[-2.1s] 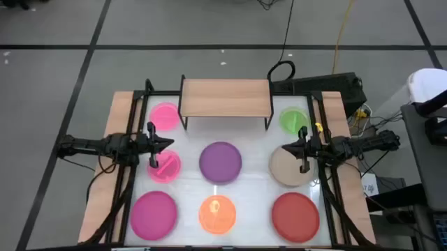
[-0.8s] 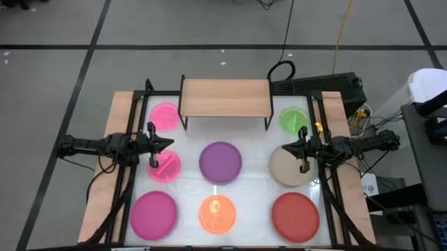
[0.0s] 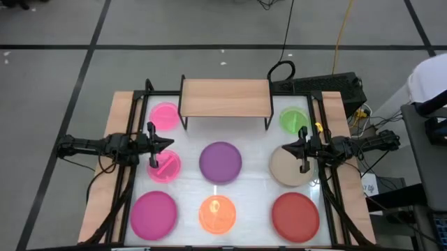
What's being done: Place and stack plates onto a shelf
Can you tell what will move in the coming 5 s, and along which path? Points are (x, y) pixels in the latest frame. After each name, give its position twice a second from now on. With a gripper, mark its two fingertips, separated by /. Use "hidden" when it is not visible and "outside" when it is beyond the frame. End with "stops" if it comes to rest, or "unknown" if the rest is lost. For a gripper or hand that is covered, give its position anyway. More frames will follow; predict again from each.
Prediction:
robot's right gripper: (282, 147)/(282, 147) (282, 147)/(282, 147) (283, 145)/(283, 145) (289, 140)/(289, 140) (291, 138)/(291, 138) (277, 141)/(277, 140) (257, 147)/(257, 147) (260, 153)/(260, 152) (273, 174)/(273, 167) stops

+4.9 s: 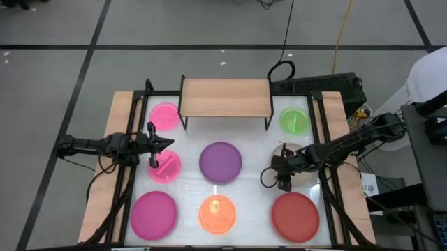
beige plate: (292, 165) (293, 162) (279, 157) (254, 176) (255, 183) (255, 189) (256, 191) (256, 190) (261, 195) (249, 175) (244, 134)
red plate: (295, 218) (295, 218) (295, 218) (295, 218) (296, 218) (297, 218) (297, 218) (297, 218) (309, 220) stops
robot's right gripper: (274, 177)/(275, 171) (275, 173)/(275, 170) (274, 175)/(274, 175) (259, 169)/(259, 169) (266, 182)/(266, 182) (275, 195)/(271, 186) (271, 179)/(272, 171) (270, 180)/(271, 174) (266, 175)/(266, 175) (252, 158)/(252, 158) (246, 101)/(246, 101)

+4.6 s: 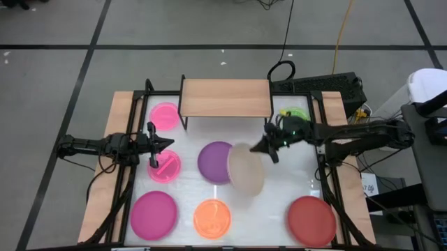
beige plate: (246, 169) (243, 125) (242, 89) stops
robot's left gripper: (174, 141)/(174, 142) (174, 141)/(174, 142) (174, 141)/(174, 142) (174, 141)/(174, 142) (174, 141)/(174, 142) (174, 141)/(174, 142) (174, 141)/(174, 142) (172, 138)/(172, 139) (166, 130)/(166, 131) (209, 152)/(209, 153) (215, 178)/(214, 179)
robot's right gripper: (249, 148)/(249, 148) (246, 91)/(246, 91) (256, 81)/(256, 81) (265, 77)/(265, 77) (264, 82)/(266, 81) (262, 81)/(265, 79) (290, 96)/(290, 91) (281, 130)/(280, 125) (271, 140)/(270, 135) stops

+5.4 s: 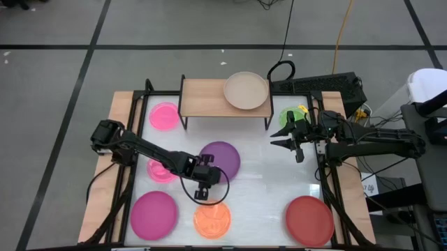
purple plate: (219, 162) (219, 162) (219, 160) (232, 128) (243, 94) (247, 82) (247, 85) (246, 89) stops
robot's left gripper: (215, 178)/(215, 182) (215, 180)/(214, 187) (215, 179)/(215, 180) (225, 160)/(225, 160) (242, 106)/(242, 106) (245, 106)/(245, 106) (244, 101)/(244, 105) (241, 98)/(242, 105) (238, 131)/(237, 138) (223, 137)/(223, 144) (222, 142)/(222, 149)
robot's right gripper: (271, 142)/(270, 137) (271, 142)/(270, 137) (271, 142)/(270, 137) (271, 140)/(270, 134) (277, 137)/(276, 132) (277, 137)/(276, 132) (277, 137)/(276, 132) (271, 152)/(270, 148) (287, 182)/(285, 177) (296, 199)/(293, 193) (296, 200)/(294, 194)

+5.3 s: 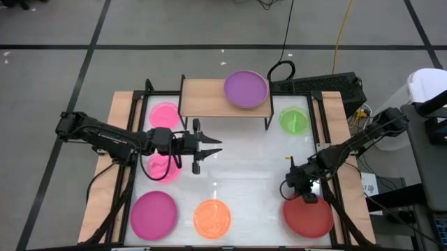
red plate: (308, 213) (281, 208) (251, 149) (242, 92) (245, 86) stops
robot's left gripper: (222, 142)/(222, 149) (222, 141)/(222, 148) (222, 139)/(222, 145) (221, 135)/(222, 141) (221, 136)/(222, 143) (221, 137)/(222, 143) (220, 145)/(221, 150) (187, 164)/(188, 170) (167, 186)/(168, 191) (166, 192)/(165, 197) (167, 196)/(167, 197)
robot's right gripper: (295, 197)/(294, 195) (274, 186)/(274, 185) (255, 130)/(255, 130) (255, 69)/(256, 69) (260, 69)/(260, 69) (260, 68)/(263, 65) (273, 99)/(274, 93) (269, 131)/(267, 125) (266, 135)/(264, 128) stops

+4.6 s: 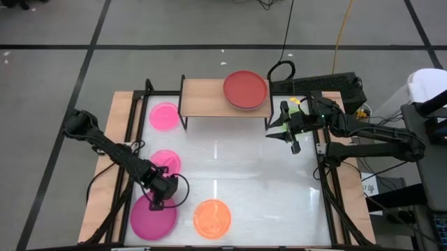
magenta plate: (154, 215) (160, 218) (178, 200) (213, 130) (240, 88) (249, 87) stops
robot's left gripper: (167, 193)/(166, 198) (168, 197)/(168, 198) (181, 176)/(181, 176) (207, 94)/(208, 94) (225, 72)/(225, 72) (234, 72)/(234, 73) (229, 73)/(232, 76) (221, 61)/(225, 66) (214, 73)/(217, 80) (215, 102)/(218, 108) (218, 109)/(220, 115)
robot's right gripper: (266, 135)/(264, 128) (266, 135)/(264, 128) (266, 133)/(265, 127) (272, 132)/(270, 125) (277, 132)/(276, 125) (277, 132)/(275, 125) (277, 131)/(276, 125) (276, 134)/(275, 127) (286, 135)/(287, 130) (284, 137)/(286, 132) (282, 135)/(284, 131)

